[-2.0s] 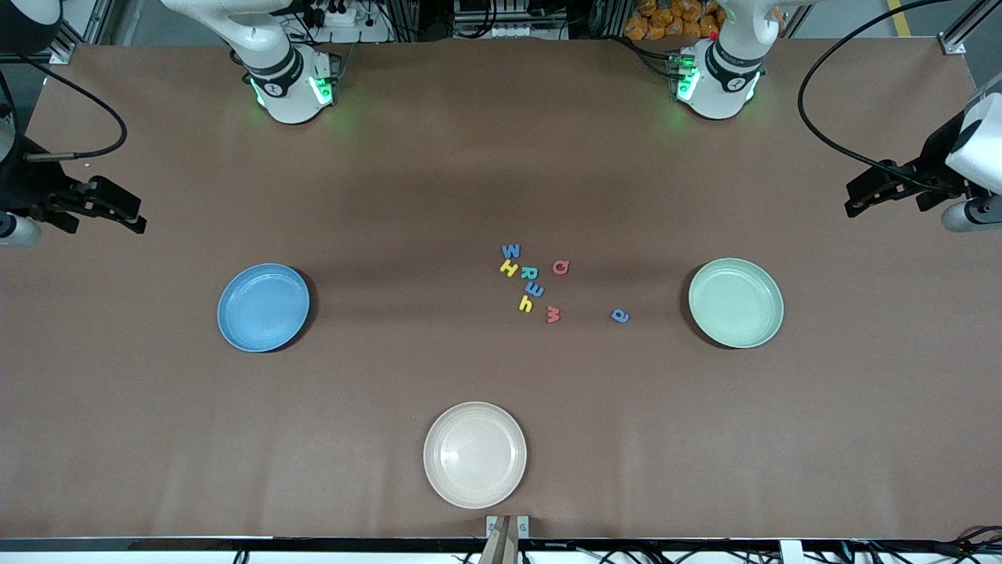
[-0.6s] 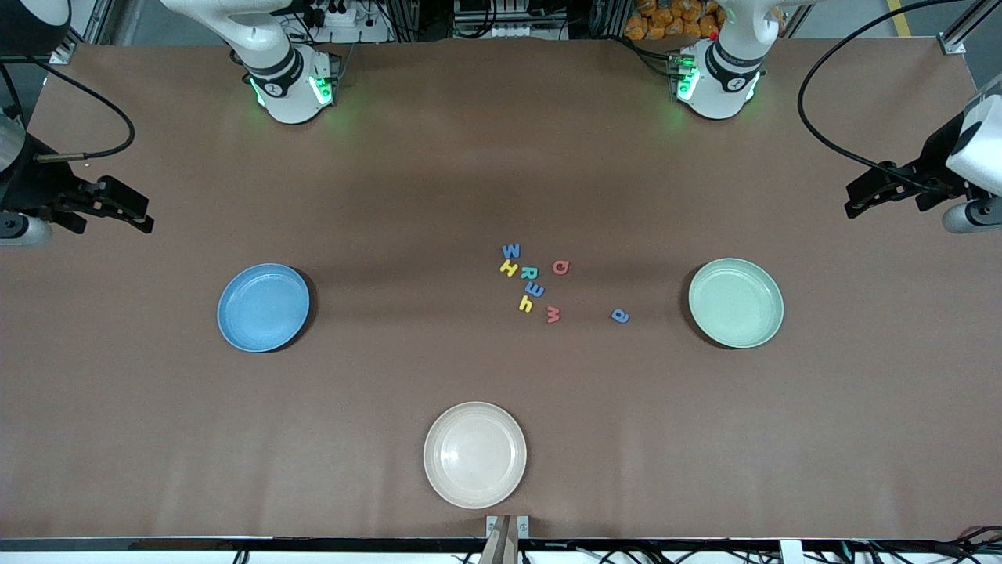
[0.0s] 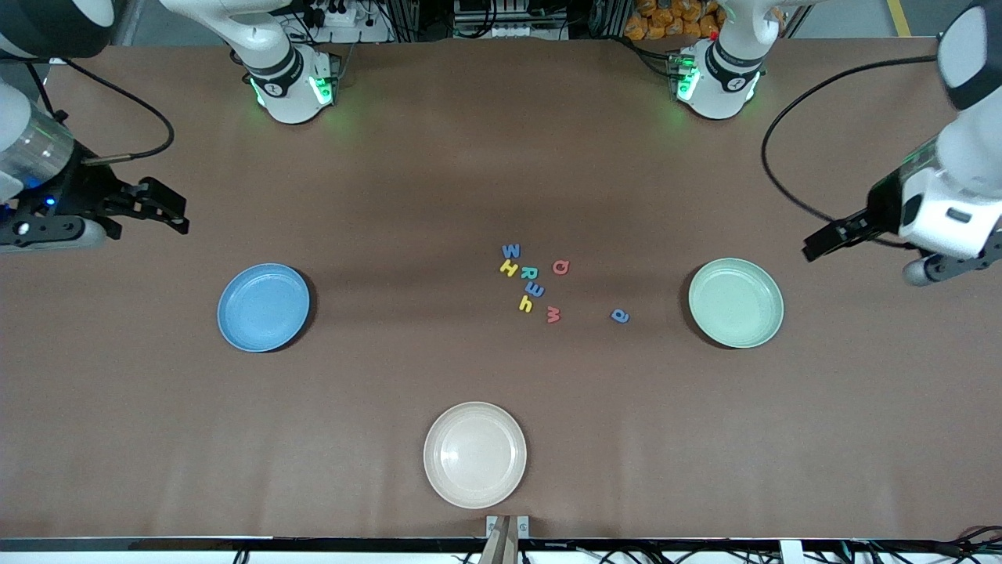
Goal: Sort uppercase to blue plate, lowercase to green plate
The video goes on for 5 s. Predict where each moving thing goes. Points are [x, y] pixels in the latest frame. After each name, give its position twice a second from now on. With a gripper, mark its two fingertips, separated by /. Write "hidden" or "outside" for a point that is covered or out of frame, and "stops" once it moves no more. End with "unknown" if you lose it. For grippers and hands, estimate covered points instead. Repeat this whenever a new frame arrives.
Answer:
robot's left gripper: [810, 256]/[862, 236] [713, 311]/[753, 282] [659, 348]/[691, 317] [635, 357]/[662, 324] [618, 357]/[641, 323] [613, 350]/[633, 317] [605, 341]/[625, 309] [607, 337]/[627, 305] stops
robot's right gripper: [123, 233]/[184, 229] [220, 246]/[279, 238] [303, 253]/[357, 242] [334, 256]/[386, 245] [361, 246]/[411, 236] [409, 243]/[456, 235] [447, 238]/[491, 229] [465, 233]/[506, 226] [481, 242]/[520, 235] [482, 250]/[517, 243] [495, 245]/[528, 237]

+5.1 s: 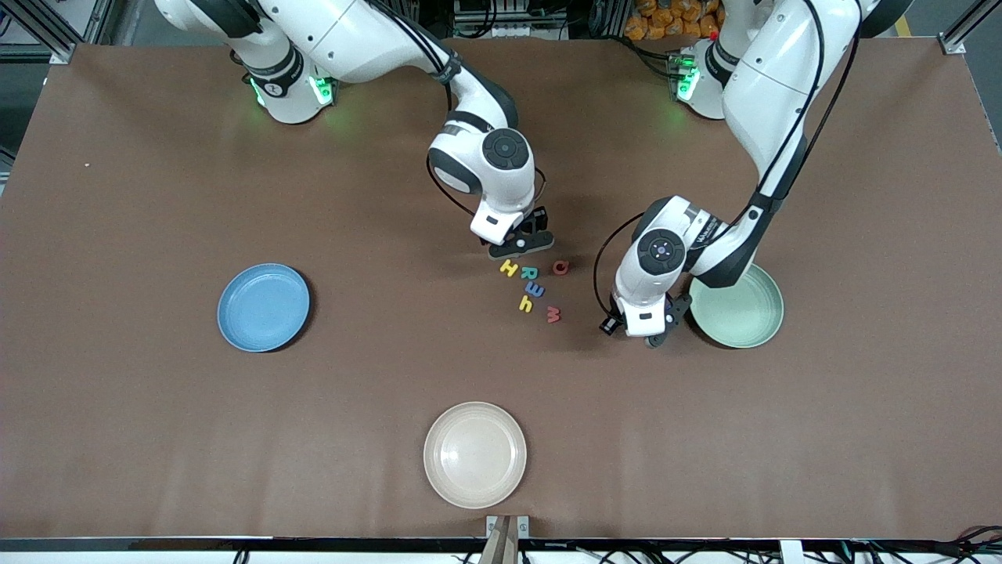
robot's left gripper: [609, 329]/[624, 310] [612, 326]/[621, 313] [613, 324]/[620, 315] [631, 318]/[640, 310] [679, 303]/[690, 297] [739, 289]/[751, 284] [733, 291]/[750, 286] [704, 298]/[721, 292] [654, 303]/[673, 299] [604, 320]/[626, 317] [563, 320]/[584, 317]
robot's right gripper: [496, 245]/[528, 237] [498, 249]/[529, 242] [494, 254]/[524, 246] [494, 254]/[522, 247] [494, 255]/[520, 249] [495, 256]/[519, 250] [500, 257]/[516, 253] [480, 243]/[499, 240] [372, 266]/[393, 263] [295, 287]/[315, 286] [243, 294]/[262, 295]

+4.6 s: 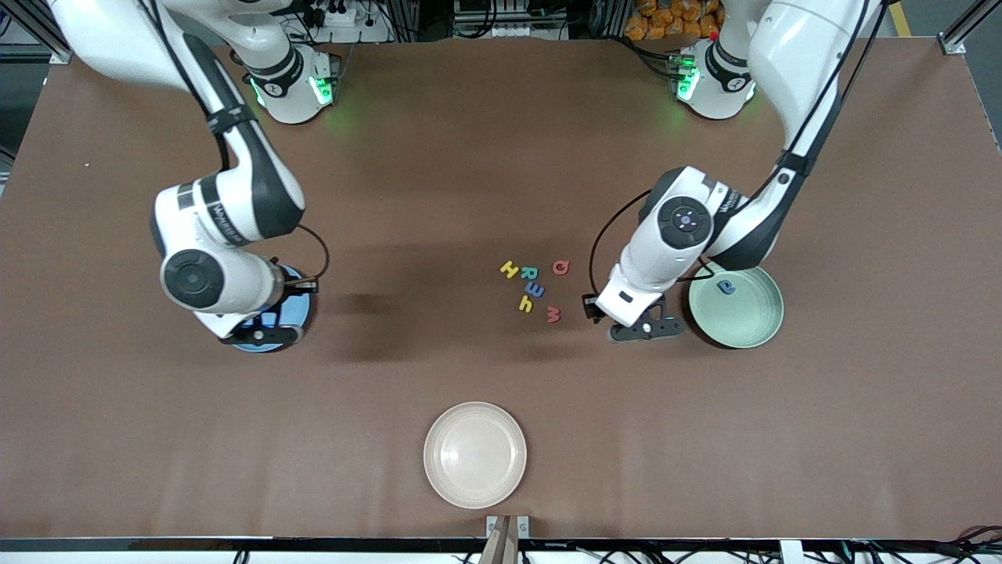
robot's left gripper: [594, 320]/[616, 318] [557, 321]/[578, 318] [547, 320]/[567, 317] [547, 320]/[567, 317] [544, 319]/[564, 316] [546, 319]/[563, 317] [550, 321]/[562, 319] [583, 334]/[595, 333] [669, 328]/[682, 328] [717, 305]/[730, 306] [726, 303]/[744, 305]
robot's right gripper: [284, 287]/[304, 287] [244, 297]/[262, 298] [244, 301]/[275, 303] [207, 309]/[253, 312] [166, 291]/[219, 296] [169, 280]/[220, 285] [151, 267]/[204, 273] [125, 251]/[181, 257] [109, 245]/[169, 249] [180, 244]/[239, 244] [298, 235]/[350, 247]

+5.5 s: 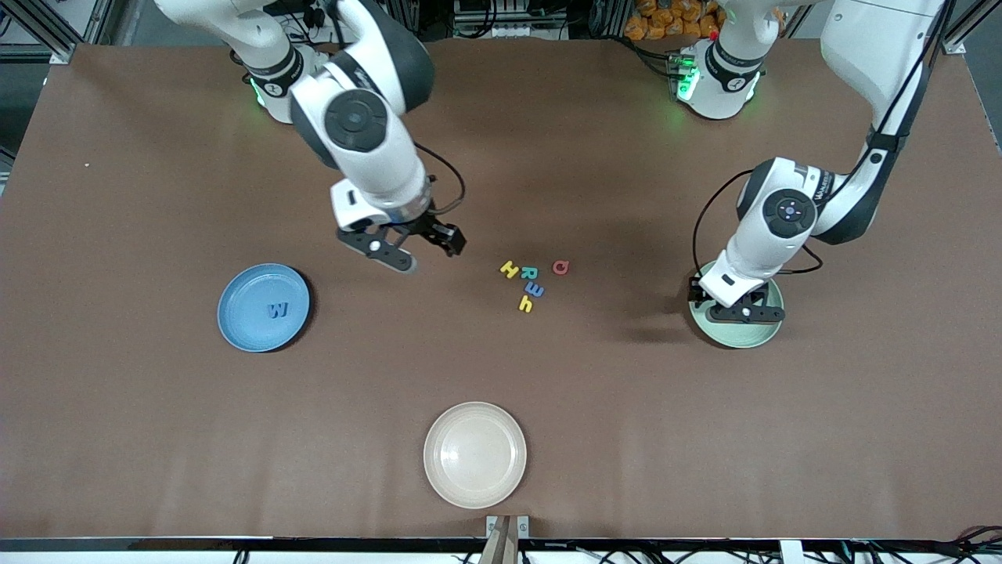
robot's left gripper: [699, 305]/[730, 306] [669, 308]/[703, 306] [653, 314]/[689, 311] [641, 313]/[676, 308] [624, 312]/[660, 309] [629, 314]/[665, 312] [628, 316]/[665, 313] [624, 320]/[660, 317] [629, 317]/[666, 315] stops
robot's right gripper: [403, 231]/[447, 251] [455, 241]/[489, 263] [473, 250]/[501, 271] [485, 256]/[510, 273] [487, 262]/[508, 276] [489, 267]/[509, 282] stops

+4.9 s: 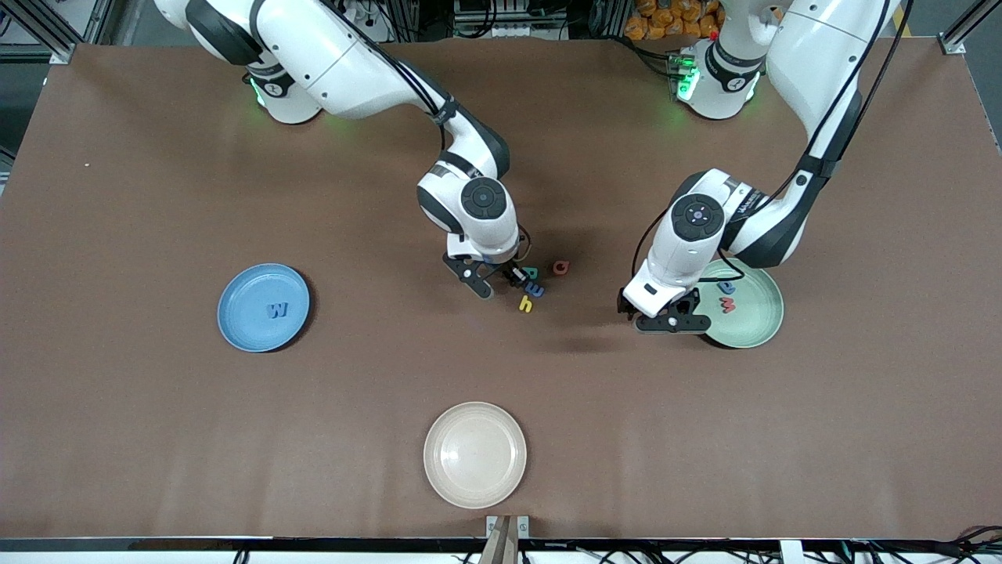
yellow uppercase letter H: hidden hidden hidden hidden hidden hidden [232, 292] [250, 304] stops
robot's left gripper: [631, 318]/[669, 317] [630, 317]/[669, 317] [630, 318]/[668, 317] [614, 318]/[652, 318] [553, 306]/[590, 312] [547, 314]/[583, 324] [519, 300]/[554, 313] [515, 300]/[547, 312] [511, 296]/[540, 308] stops
robot's right gripper: [496, 268]/[512, 282] [497, 268]/[511, 281] [500, 271]/[510, 279] [467, 283]/[479, 291] [356, 285]/[370, 292] [239, 293]/[254, 297] [221, 294]/[236, 297] [205, 297]/[238, 304] [179, 296]/[226, 304] [173, 289]/[225, 295] [168, 281]/[222, 286]

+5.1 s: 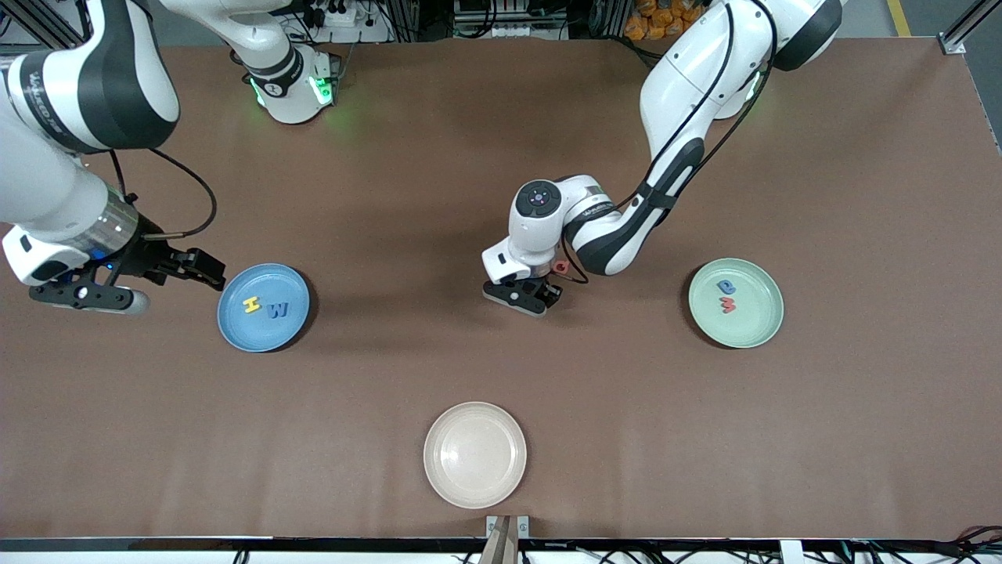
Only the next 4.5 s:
robot's left gripper: [514, 300]/[535, 308] [518, 303]/[530, 307] [525, 307]/[535, 312] [593, 322]/[603, 327] [682, 311]/[693, 317] [729, 293]/[740, 298] [744, 294]/[762, 302] [753, 304]/[779, 312] [771, 291]/[805, 294] [780, 284]/[819, 285]
robot's right gripper: [166, 280]/[220, 285] [158, 276]/[213, 281] [160, 277]/[215, 281] [167, 277]/[223, 280] [195, 271]/[250, 276] [234, 267]/[289, 270] [286, 256]/[341, 256] [390, 243]/[441, 242] [465, 256]/[510, 254] [495, 258]/[535, 256]

